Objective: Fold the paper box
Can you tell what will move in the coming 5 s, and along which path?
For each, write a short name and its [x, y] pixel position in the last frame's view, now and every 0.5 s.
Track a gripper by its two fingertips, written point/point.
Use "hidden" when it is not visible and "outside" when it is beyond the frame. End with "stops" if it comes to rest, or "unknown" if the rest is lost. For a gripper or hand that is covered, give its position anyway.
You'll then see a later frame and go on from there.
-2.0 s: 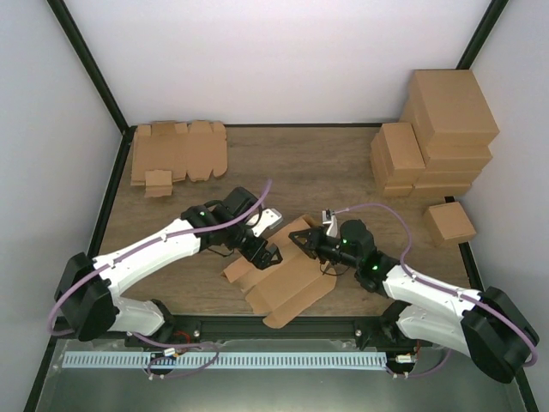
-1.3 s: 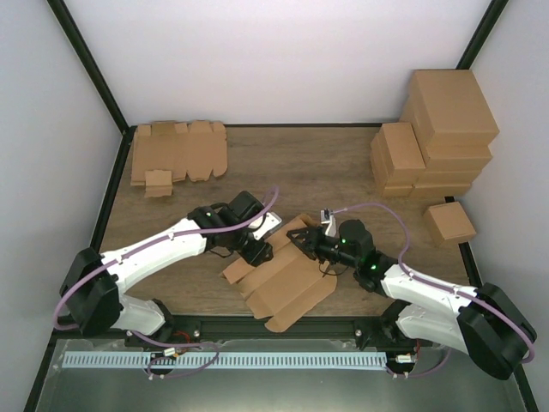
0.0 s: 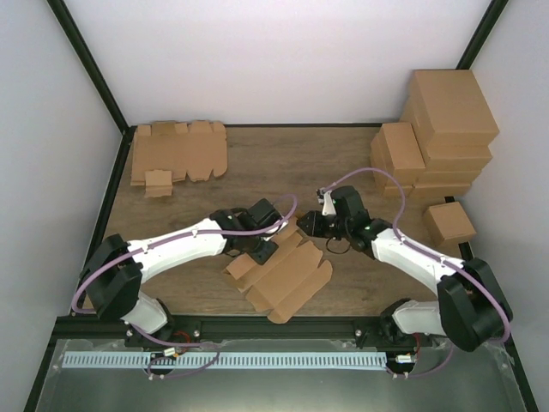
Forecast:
robot's right gripper: [298, 222]/[302, 223] [294, 228]/[297, 229] [294, 230]/[297, 230] [295, 233]/[295, 233] [294, 238]/[294, 238] [306, 224]/[311, 224] [302, 222]/[313, 217] [301, 220]/[303, 219] [302, 224]/[307, 222] [298, 227]/[313, 221] [301, 224]/[301, 224]

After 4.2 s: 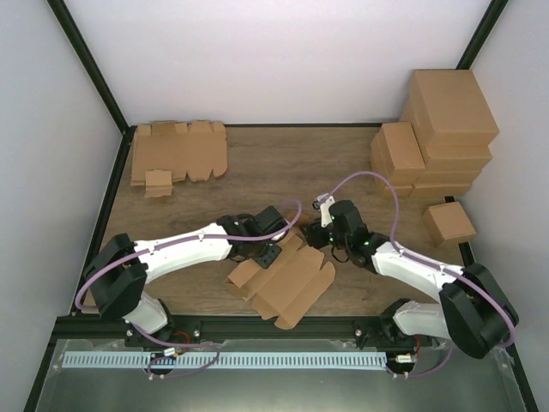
brown cardboard box blank: [282, 273] [282, 272] [283, 271] [281, 277] [282, 279] [282, 281] [283, 284] [284, 286] stops
robot's left gripper: [263, 246]/[274, 256] [262, 246]/[273, 256] [263, 244]/[274, 254] [263, 246]/[274, 255] [265, 247]/[276, 257] [267, 249]/[277, 259] [269, 252]/[279, 262] [275, 256]/[285, 265] stops
robot's right gripper: [300, 227]/[315, 221] [299, 223]/[304, 221] [303, 227]/[304, 227] [300, 245]/[300, 244] [288, 251]/[295, 249] [283, 257]/[295, 251] [281, 264]/[291, 256] [281, 267]/[291, 258] [284, 261]/[295, 251] [299, 252]/[313, 245] [296, 257]/[310, 250]

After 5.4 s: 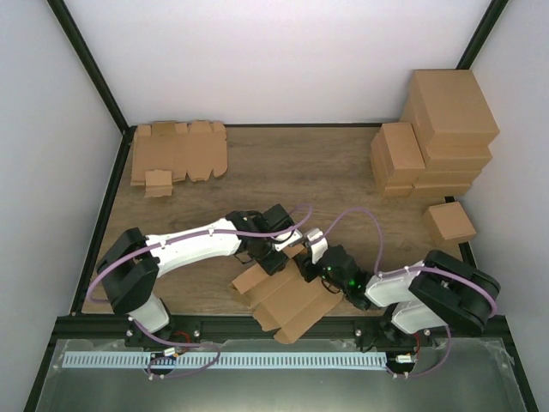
brown cardboard box blank: [286, 290] [286, 291] [287, 290] [288, 289] [285, 284] [283, 253] [282, 233] [282, 222] [282, 222] [277, 224] [266, 229]
robot's left gripper: [273, 258]/[282, 268] [275, 257]/[285, 268] [275, 257]/[285, 267] [275, 257]/[285, 267] [274, 250]/[291, 268] [247, 199]/[276, 220] [211, 214]/[239, 218] [235, 226]/[258, 224] [238, 228]/[252, 226] [246, 216]/[247, 216] [244, 221]/[244, 221]
robot's right gripper: [290, 252]/[299, 246] [297, 246]/[298, 246] [295, 246]/[304, 242] [300, 252]/[306, 249] [302, 250]/[303, 250] [306, 235]/[307, 235] [308, 226]/[309, 227] [311, 222]/[312, 223] [312, 220]/[313, 221] [300, 221]/[312, 227] [285, 245]/[303, 245]

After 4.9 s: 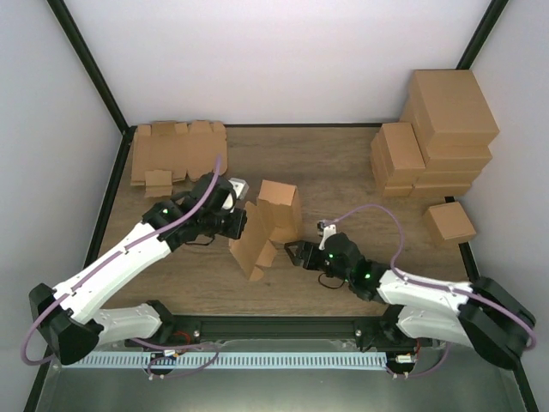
brown cardboard box blank: [267, 228] [264, 234] [266, 235] [265, 235] [241, 238] [229, 239] [229, 239] [227, 238] [227, 239] [229, 239] [243, 233]
robot's left gripper: [244, 219]/[245, 219] [243, 223]/[243, 224] [244, 224]/[258, 229] [243, 218]/[265, 225] [201, 197]/[225, 194] [186, 218]/[212, 213] stops
robot's right gripper: [285, 246]/[303, 248] [294, 242]/[311, 241] [296, 243]/[313, 245] [299, 228]/[315, 230] [291, 211]/[308, 214] [274, 216]/[292, 218] [266, 225]/[281, 228] [263, 218]/[277, 221] [263, 226]/[276, 229] [262, 233]/[275, 235] [285, 243]/[297, 248]

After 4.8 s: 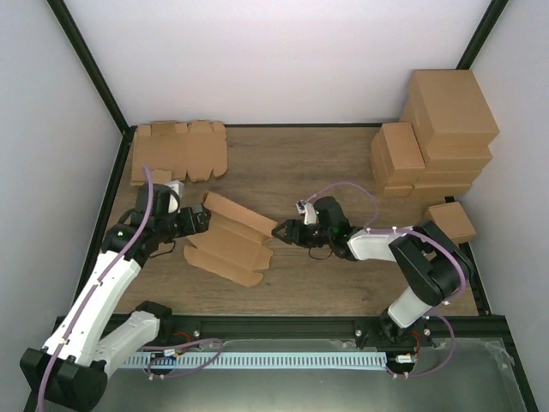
brown cardboard box blank: [230, 239] [244, 233] [243, 233] [243, 233] [251, 232] [277, 232] [287, 231] [299, 229] stops
robot's left gripper: [182, 219]/[210, 214] [193, 217]/[220, 215] [179, 202]/[195, 194] [203, 215]/[213, 204] [221, 217]/[230, 207] [244, 215]/[255, 209] [266, 207]/[278, 204] [281, 202]/[293, 200] [261, 185]/[272, 184] [266, 202]/[276, 197] [275, 208]/[285, 203]
robot's right gripper: [273, 233]/[285, 236] [285, 244]/[297, 248] [285, 243]/[296, 247] [285, 243]/[296, 247] [287, 243]/[300, 246] [292, 242]/[307, 244] [294, 242]/[316, 244] [307, 244]/[332, 247] [315, 226]/[342, 228] [334, 203]/[350, 208] [323, 207]/[331, 211]

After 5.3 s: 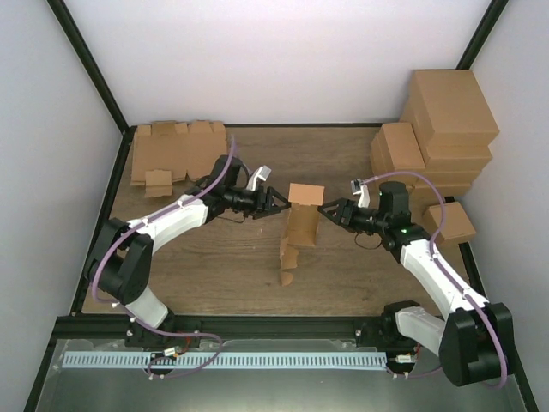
brown cardboard box blank: [300, 228] [301, 231] [300, 232] [300, 231] [300, 231] [299, 231] [293, 231] [292, 231] [291, 232] stops
robot's left gripper: [280, 209]/[290, 205] [280, 210]/[290, 205] [280, 211]/[290, 207] [276, 207]/[288, 203] [270, 209]/[287, 210] [278, 211]/[296, 217] [278, 213]/[290, 217] [285, 213]/[291, 214] [280, 207]/[292, 211] [251, 214]/[265, 215] [247, 226]/[260, 227]
robot's right gripper: [319, 208]/[328, 213] [319, 212]/[327, 217] [323, 211]/[335, 216] [329, 190]/[345, 195] [317, 178]/[334, 178] [298, 191]/[312, 186] [301, 204]/[316, 197] [296, 212]/[312, 201] [296, 212]/[313, 200] [294, 215]/[314, 201] [298, 212]/[314, 201]

